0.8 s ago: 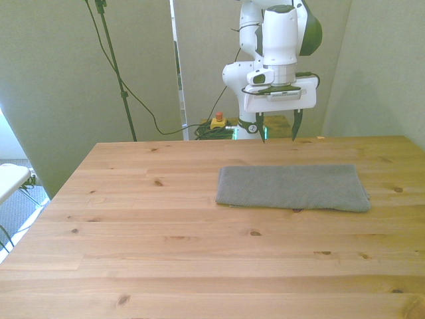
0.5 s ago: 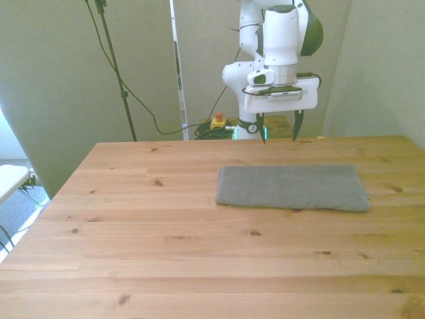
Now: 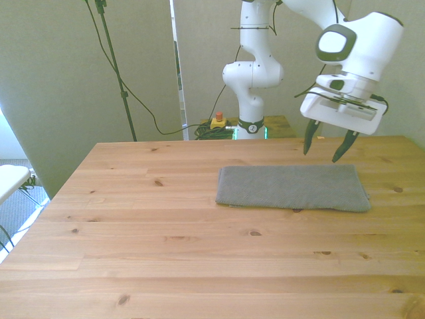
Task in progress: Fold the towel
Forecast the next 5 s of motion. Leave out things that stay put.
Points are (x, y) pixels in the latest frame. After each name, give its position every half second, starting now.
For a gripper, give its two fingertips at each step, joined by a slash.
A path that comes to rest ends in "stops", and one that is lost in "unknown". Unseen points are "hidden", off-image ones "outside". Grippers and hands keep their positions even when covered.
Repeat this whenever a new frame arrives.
gray towel: (292, 187) (292, 187) (292, 187) (292, 187) (292, 187) (291, 185) (287, 175) (272, 168) (250, 170) (244, 175) (240, 176)
gripper: (309, 152)/(335, 160) (333, 160)/(355, 173) (345, 166)/(366, 180) (336, 172)/(357, 187) (333, 173)/(354, 188) (336, 178)/(350, 187) (335, 163)/(339, 166) (290, 122)/(291, 122) (234, 132)/(234, 133) (227, 154)/(228, 154) (226, 142)/(229, 143)

